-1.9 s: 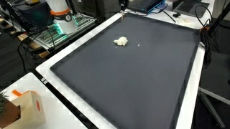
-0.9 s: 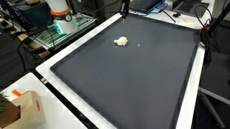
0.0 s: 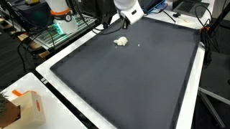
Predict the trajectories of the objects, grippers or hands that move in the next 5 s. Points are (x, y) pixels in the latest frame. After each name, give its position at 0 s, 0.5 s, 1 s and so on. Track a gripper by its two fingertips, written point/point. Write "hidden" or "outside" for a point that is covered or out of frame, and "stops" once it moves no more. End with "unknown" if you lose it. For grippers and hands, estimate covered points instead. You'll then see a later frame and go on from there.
wooden stick: hidden hidden hidden hidden hidden hidden hidden hidden (130, 28) (127, 28) (125, 28)
gripper: (126, 26)/(127, 24) (128, 29)/(128, 27) (129, 31)/(129, 30) (129, 33)/(130, 32) (130, 34)/(131, 32) (130, 33)/(131, 32) (131, 30)/(132, 28) (131, 27)/(133, 26) (130, 25)/(131, 24) (127, 24)/(128, 24) (125, 24)/(127, 24)

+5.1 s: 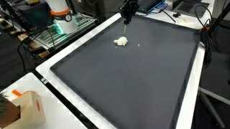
wooden stick: (125, 28) (124, 32) (123, 34) (123, 35) (122, 36) (122, 37) (122, 38) (122, 38) (122, 39) (122, 38) (123, 33)
gripper: (125, 24)/(127, 24) (125, 28)/(126, 28) (123, 32)/(125, 31) (123, 33)/(124, 32) (122, 34)/(124, 33) (122, 35)/(123, 34) (122, 37)/(123, 36) (121, 38)/(123, 37) (121, 38)/(123, 37) (122, 37)/(123, 36) (124, 30)/(125, 30)

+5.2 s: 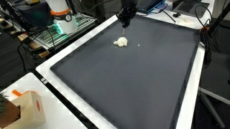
wooden stick: (124, 30) (123, 24) (123, 21) (123, 18) (121, 21) (118, 27) (114, 32) (109, 34) (107, 36) (107, 38) (107, 41)
gripper: (124, 28)/(125, 27) (123, 21)/(125, 20) (122, 15)/(124, 15) (122, 13)/(124, 12) (122, 13)/(124, 12) (119, 20)/(121, 20) (115, 28)/(117, 28) (111, 29)/(112, 31) (109, 31)/(110, 33) (109, 35)/(110, 36) (110, 37)/(111, 39)

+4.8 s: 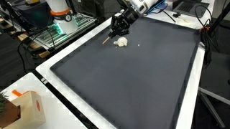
wooden stick: (106, 40) (108, 41) (108, 42) (110, 42) (113, 41) (116, 38) (118, 33) (120, 27) (122, 20) (124, 13) (125, 10)
gripper: (109, 37)/(111, 38) (111, 38)/(112, 39) (112, 38)/(113, 39) (113, 38)/(114, 39) (115, 38)/(116, 38) (119, 34)/(120, 35) (121, 29)/(122, 29) (122, 23)/(123, 23) (124, 14)/(125, 14) (125, 7)/(126, 7) (125, 4)/(125, 3)

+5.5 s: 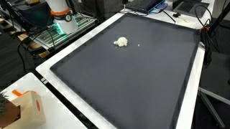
wooden stick: (125, 8) (128, 9) (130, 12) (128, 17) hidden hidden hidden hidden (130, 32) (130, 27) (126, 23)
gripper: (124, 4)/(125, 3) (129, 5)/(129, 3) (130, 10)/(130, 8) (129, 17)/(129, 15) (127, 22)/(128, 20) (126, 26)/(127, 24) (125, 28)/(126, 26) (127, 30)/(128, 29) (128, 30)/(130, 29) (128, 25)/(129, 23) (125, 20)/(126, 19)

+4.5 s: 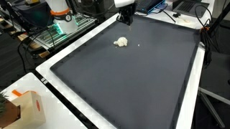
wooden stick: (130, 28) (126, 23) (124, 21) (124, 21) (123, 22) (122, 27) (121, 31) (121, 34) (122, 36) stops
gripper: (128, 25)/(130, 23) (125, 20)/(126, 19) (123, 17)/(124, 16) (123, 17)/(124, 15) (123, 19)/(124, 17) (121, 24)/(122, 23) (121, 29)/(122, 28) (122, 32)/(123, 31) (122, 34)/(123, 33) (121, 35)/(122, 34) (121, 36)/(122, 35)

